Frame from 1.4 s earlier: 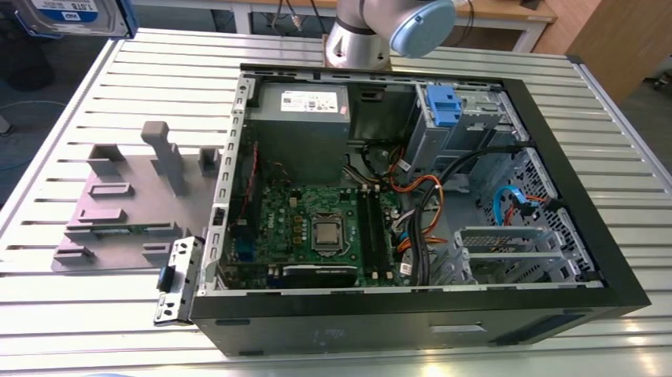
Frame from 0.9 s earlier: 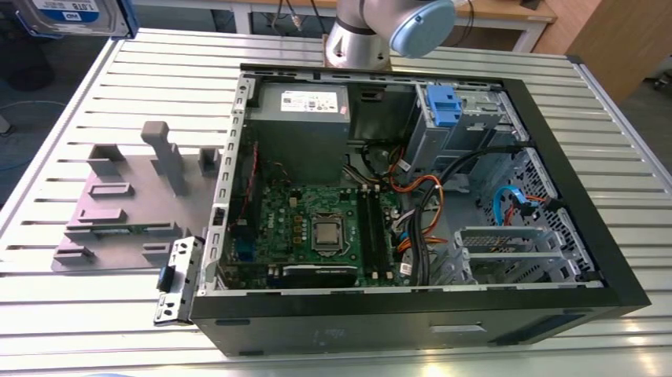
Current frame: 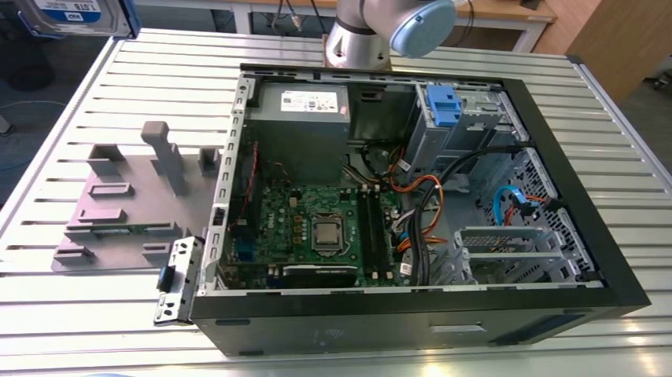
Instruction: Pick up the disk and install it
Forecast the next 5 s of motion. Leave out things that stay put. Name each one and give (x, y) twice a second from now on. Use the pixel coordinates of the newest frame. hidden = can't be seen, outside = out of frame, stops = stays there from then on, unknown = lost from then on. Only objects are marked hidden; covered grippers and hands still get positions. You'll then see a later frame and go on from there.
hard drive in blue caddy: (79, 17) (80, 17) (82, 17) (85, 17) (87, 17) (88, 17) (94, 17) (102, 18) (106, 18) (109, 18) (112, 18)

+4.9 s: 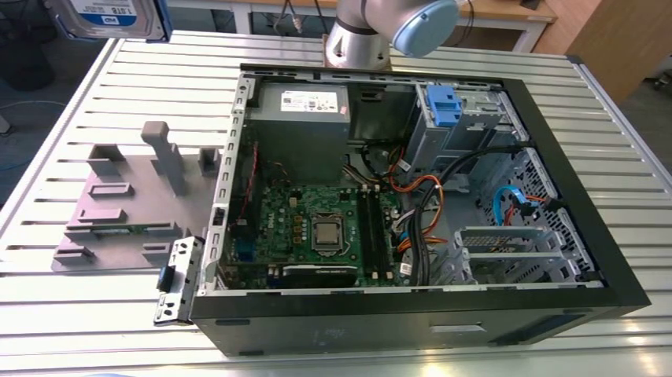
hard drive in blue caddy: (111, 18) (117, 19) (120, 19) (122, 19) (123, 19) (125, 19) (127, 19) (128, 19) (130, 19) stops

